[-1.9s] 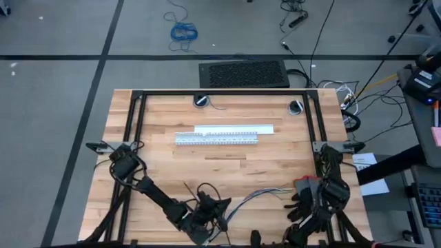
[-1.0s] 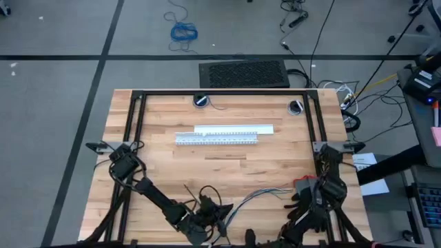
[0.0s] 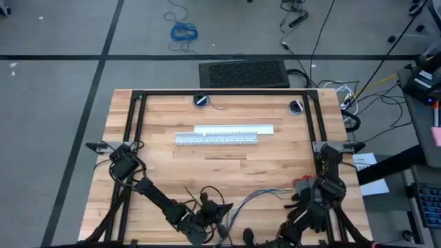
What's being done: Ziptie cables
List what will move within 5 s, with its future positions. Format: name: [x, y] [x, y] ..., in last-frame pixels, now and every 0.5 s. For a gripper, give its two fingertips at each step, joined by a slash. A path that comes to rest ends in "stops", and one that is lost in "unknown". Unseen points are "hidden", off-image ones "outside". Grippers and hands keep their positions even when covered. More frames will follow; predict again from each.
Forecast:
multicolored cable bundle: [243, 203] [243, 204] [243, 205] [242, 205] [241, 205] [239, 203] [238, 201] [237, 199] stops
black zip tie: [201, 208] [202, 209] [202, 210] [201, 209] [201, 209] [199, 208] [198, 205] [195, 202] [193, 198] [192, 197] [191, 194]
black zip tie: [229, 238] [234, 222] [237, 208] [234, 204] [236, 207] [234, 203] [233, 201] stops
left gripper: [233, 203]/[233, 205] [235, 194]/[235, 196] [237, 188]/[237, 190] [237, 192]/[237, 194] [237, 197]/[237, 199] [237, 193]/[237, 195] stops
right gripper: [233, 245]/[234, 247] [239, 231]/[240, 233] [244, 218]/[245, 219] [243, 209]/[244, 210] [242, 208]/[243, 210] [239, 204]/[240, 205] [238, 202]/[239, 203] [237, 200]/[238, 201] [236, 198]/[237, 200] [234, 196]/[236, 198] [237, 201]/[239, 203]

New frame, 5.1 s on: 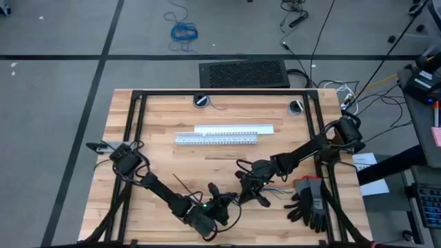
right gripper: [238, 203]/[240, 205] [236, 200]/[238, 202] [235, 198]/[237, 199] [235, 197]/[237, 198] [235, 197]/[238, 199] [233, 195]/[237, 200] [232, 195]/[236, 200] [232, 196]/[235, 200] [232, 197]/[235, 199] [232, 197]/[234, 198] [229, 188]/[230, 189]

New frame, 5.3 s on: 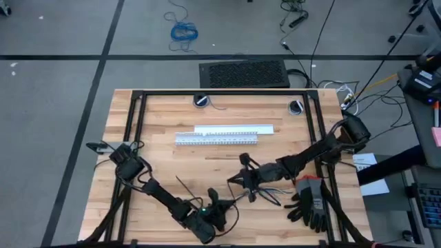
multicolored cable bundle: [237, 199] [238, 200] [238, 200] [236, 196] [237, 189] [238, 182] [238, 177] [238, 177] [238, 177] [238, 178] [238, 181]
black zip tie: [193, 195] [194, 196] [195, 198] [192, 195] [192, 181] [191, 167] [190, 158] [190, 158] [189, 158] [189, 159] [189, 162]
black zip tie: [231, 192] [232, 188] [227, 187] [227, 180] [228, 174] [228, 169] [226, 167] stops
left gripper: [236, 200]/[236, 202] [237, 201]/[237, 203] [233, 201]/[233, 203] [229, 200]/[232, 207] [226, 193]/[230, 199] [223, 185]/[228, 191] [224, 175]/[228, 180] [225, 166]/[229, 171] [225, 166]/[229, 171] [226, 169]/[229, 173] [227, 176]/[228, 179]
right gripper: [227, 180]/[227, 182] [227, 172]/[227, 174] [227, 171]/[227, 173] [228, 163]/[229, 165] [228, 159]/[229, 161] [229, 156]/[229, 158] [228, 160]/[229, 162] [228, 162]/[228, 164] [226, 161]/[227, 163] [225, 154]/[226, 156] [224, 147]/[225, 149]

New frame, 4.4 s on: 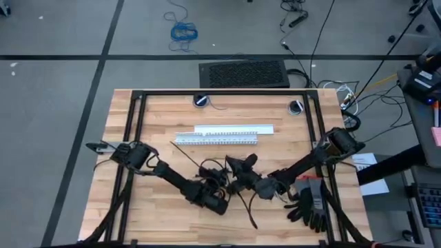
multicolored cable bundle: [238, 177] [238, 180] [238, 185] [238, 192] [237, 195] [237, 196] [236, 196] [236, 196] [236, 196] [234, 194] [234, 189]
black zip tie: [189, 158] [189, 161] [190, 165] [192, 169] stops
left gripper: [226, 168]/[229, 172] [227, 175]/[228, 178] [227, 181]/[228, 184] [225, 189]/[226, 192] [224, 184]/[228, 190] [212, 193]/[218, 202] [198, 200]/[202, 210] [193, 197]/[197, 208] [195, 197]/[197, 205] [196, 198]/[198, 201] [196, 193]/[197, 196]
right gripper: [225, 156]/[226, 158] [224, 148]/[225, 150] [224, 142]/[225, 145] [226, 144]/[228, 145] [234, 148]/[237, 145] [241, 180]/[243, 172] [244, 200]/[243, 189] [244, 198]/[241, 187] [242, 196]/[241, 190] [242, 193]/[241, 191] [241, 189]/[241, 187]

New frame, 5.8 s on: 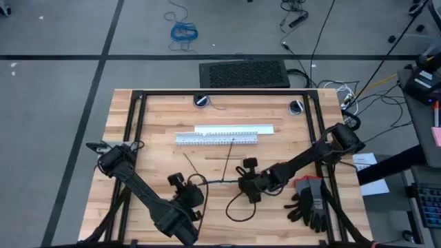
multicolored cable bundle: [233, 182] [232, 146] [231, 111] [227, 119] [222, 128] [219, 132] [218, 135] [218, 139] [218, 142] stops
black zip tie: [195, 169] [202, 142] [208, 116] [201, 114] [195, 113] [188, 113] [182, 114] [184, 116] [184, 118] [186, 119] [189, 120]
black zip tie: [227, 160] [223, 142] [218, 125] [217, 121] [215, 117] [213, 115] [210, 115] [209, 117] stops
left gripper: [195, 187]/[196, 189] [194, 142]/[196, 144] [194, 98]/[196, 99] [193, 109]/[195, 110] [192, 120]/[194, 122] [192, 127]/[194, 129] [192, 132]/[194, 134] [191, 136]/[193, 138] stops
right gripper: [240, 183]/[240, 180] [244, 149]/[244, 147] [248, 116]/[248, 114] [243, 124]/[243, 122] [238, 132]/[238, 130] [236, 136]/[236, 134] [236, 139]/[236, 137] [235, 143]/[235, 141] stops

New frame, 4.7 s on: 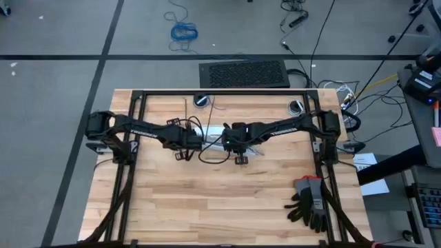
multicolored cable bundle: [218, 144] [220, 143] [228, 148] [232, 149] [231, 149] [231, 150] [231, 149] [232, 146] stops
black zip tie: [186, 120] [190, 121] [200, 149] [203, 169] [203, 170] [203, 171] stops
black zip tie: [209, 120] [207, 121] [217, 149] [220, 178] [220, 178] [220, 178] [220, 177] [221, 173] stops
white slotted cable duct: [216, 145] [218, 144] [232, 147] [233, 150] [232, 150] [232, 151] [233, 150] [234, 146] stops
left gripper: [191, 138]/[192, 141] [192, 139]/[194, 141] [196, 145]/[198, 146] [199, 144]/[201, 145] [200, 144]/[202, 146] [200, 145]/[202, 146] [199, 144]/[201, 146] [198, 142]/[201, 144] [191, 139]/[198, 142] [191, 139]/[196, 144] [189, 141]/[193, 146]
right gripper: [234, 146]/[234, 144] [235, 145]/[235, 143] [240, 148]/[240, 146] [240, 145]/[240, 143] [239, 145]/[239, 143] [236, 146]/[236, 144] [234, 145]/[234, 143] [235, 141]/[235, 138] [234, 146]/[233, 140] [233, 157]/[233, 151] [231, 162]/[231, 155]

